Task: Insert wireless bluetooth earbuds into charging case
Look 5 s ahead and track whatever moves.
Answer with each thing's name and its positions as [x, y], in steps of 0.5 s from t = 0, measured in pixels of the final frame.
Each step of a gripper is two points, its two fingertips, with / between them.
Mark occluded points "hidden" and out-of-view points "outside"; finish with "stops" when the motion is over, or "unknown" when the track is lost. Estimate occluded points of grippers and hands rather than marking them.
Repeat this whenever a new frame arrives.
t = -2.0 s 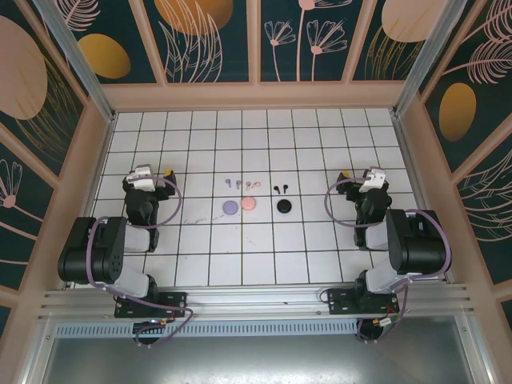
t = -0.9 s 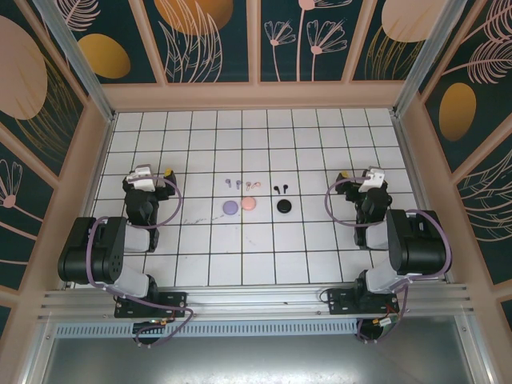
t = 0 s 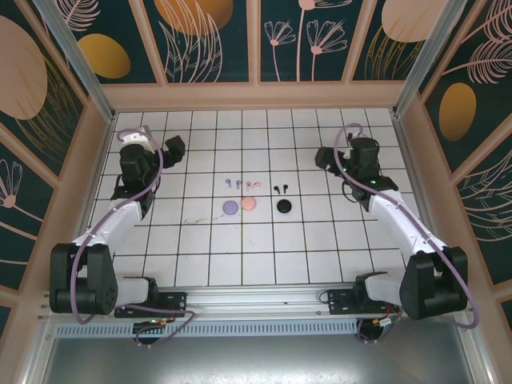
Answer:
black round charging case: [284, 206] [284, 206] [284, 206] [284, 206] [284, 206] [284, 201] [283, 189] [282, 177] [277, 169] stops
robot's left gripper: [152, 144]/[175, 135] [188, 156]/[210, 147] [196, 164]/[216, 152] [202, 164]/[223, 152] [202, 164]/[223, 151] [202, 164]/[223, 151] [202, 166]/[222, 154] [223, 169]/[237, 164] [253, 176]/[263, 174] [269, 169]/[276, 168] [274, 165]/[278, 165]
robot's right gripper: [321, 152]/[344, 159] [283, 183]/[305, 184] [277, 184]/[299, 184] [273, 191]/[293, 191] [273, 200]/[292, 200] [275, 203]/[289, 203] [277, 205]/[289, 205] [278, 168]/[287, 175] [274, 160]/[280, 170] stops

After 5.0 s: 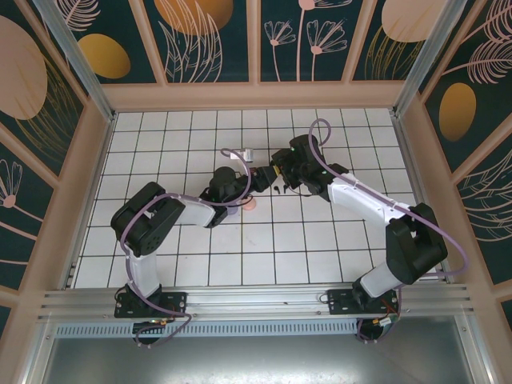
black round charging case: [277, 167] [278, 167] [279, 173] [281, 179] [281, 179] [282, 179] [283, 178] [284, 178] [286, 178] [287, 178] [290, 176]
robot's left gripper: [274, 165]/[278, 165] [276, 165]/[278, 165] [278, 172]/[280, 172] [281, 177]/[282, 178] [281, 179]/[283, 179] [281, 177]/[282, 178] [282, 177]/[283, 178] [285, 179]/[286, 180] [286, 180]/[287, 181] [286, 179]/[287, 180] [282, 177]/[288, 181]
robot's right gripper: [274, 157]/[280, 168] [273, 154]/[282, 169] [300, 150]/[312, 163] [292, 180]/[303, 182] [286, 180]/[296, 181] [290, 178]/[299, 181] [291, 181]/[299, 181] [290, 183]/[296, 182] [290, 182]/[294, 181] [291, 181]/[291, 181] [294, 175]/[294, 175]

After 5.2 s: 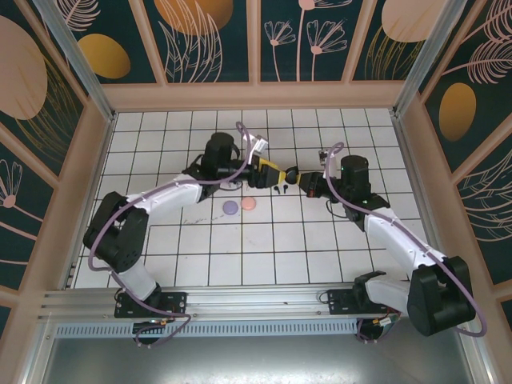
black round charging case: [291, 175] [293, 173] [287, 177] [280, 181] [278, 181] [278, 180] [277, 180] [272, 173] [259, 158] [244, 153] [240, 149]
robot's left gripper: [278, 166]/[286, 172] [273, 164]/[282, 176] [274, 170]/[281, 181] [275, 175]/[280, 185] [276, 179]/[279, 185] [277, 182]/[278, 185] [278, 185]/[279, 187] [270, 171]/[272, 173] [255, 156]/[258, 159] [240, 151]/[243, 154] [238, 148]/[242, 150]
robot's right gripper: [297, 176]/[297, 176] [300, 173]/[300, 173] [291, 178]/[292, 177] [284, 176]/[284, 176] [284, 177]/[284, 177] [284, 177]/[284, 177] [282, 177]/[289, 172] [299, 169]/[313, 165] [292, 188]/[305, 188] [276, 182]/[287, 182] [269, 184]/[278, 183]

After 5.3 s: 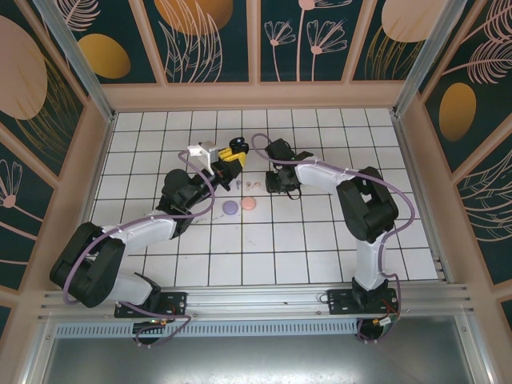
black round charging case: [238, 146] [240, 147] [241, 147] [241, 147] [240, 147] [240, 148] [241, 148] [241, 148] [240, 149] [239, 151] [242, 161]
robot's left gripper: [238, 148]/[242, 150] [239, 148]/[243, 151] [240, 149]/[244, 151] [240, 148]/[244, 151] [239, 148]/[243, 151] [240, 149]/[243, 151] [240, 149]/[244, 152] [240, 149]/[244, 152] [240, 149]/[244, 152] [239, 152]/[242, 155] [240, 162]/[243, 166]
robot's right gripper: [270, 186]/[280, 184] [270, 187]/[278, 185] [271, 188]/[277, 187] [273, 187]/[276, 187] [271, 188]/[273, 188] [272, 198]/[276, 198] [269, 198]/[278, 196] [270, 197]/[276, 197] [272, 196]/[275, 195] [275, 175]/[278, 175] [288, 149]/[291, 149]

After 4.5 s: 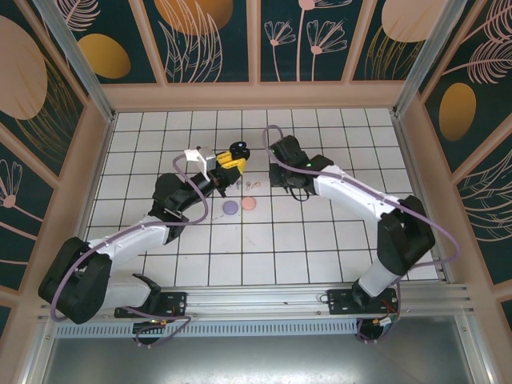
black round charging case: [239, 151] [242, 162] [256, 163] [261, 162] [261, 162] [261, 162] [261, 162] [261, 161] [262, 161] [255, 162] [248, 163]
robot's left gripper: [239, 152]/[242, 156] [241, 163]/[245, 167] [259, 167]/[263, 172] [261, 162]/[264, 167] [262, 163]/[265, 168] [263, 162]/[266, 167] [263, 162]/[266, 167] [264, 164]/[267, 169] [263, 161]/[266, 166] [255, 163]/[258, 167] [244, 164]/[248, 168]
robot's right gripper: [275, 173]/[278, 173] [288, 147]/[292, 147] [275, 146]/[279, 145] [264, 153]/[267, 151] [259, 153]/[262, 152] [258, 154]/[261, 153] [258, 156]/[261, 155] [255, 163]/[262, 159] [267, 140]/[286, 134] [296, 155]/[313, 158] [286, 182]/[297, 182]

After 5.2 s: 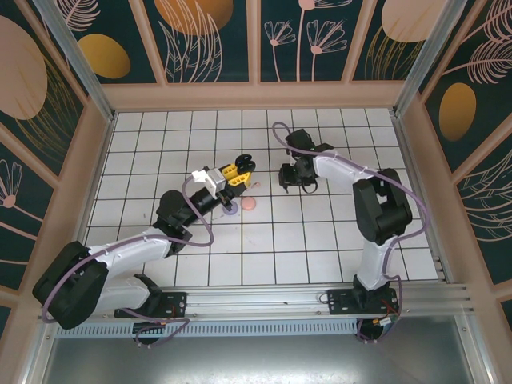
robot's right gripper: [283, 180]/[294, 180] [279, 187]/[289, 185] [280, 188]/[288, 187] [279, 184]/[287, 183] [280, 187]/[288, 185] [282, 186]/[287, 185] [282, 183]/[286, 182] [281, 144]/[285, 144] [261, 136]/[266, 134] [252, 145]/[257, 143] [252, 151]/[256, 150]

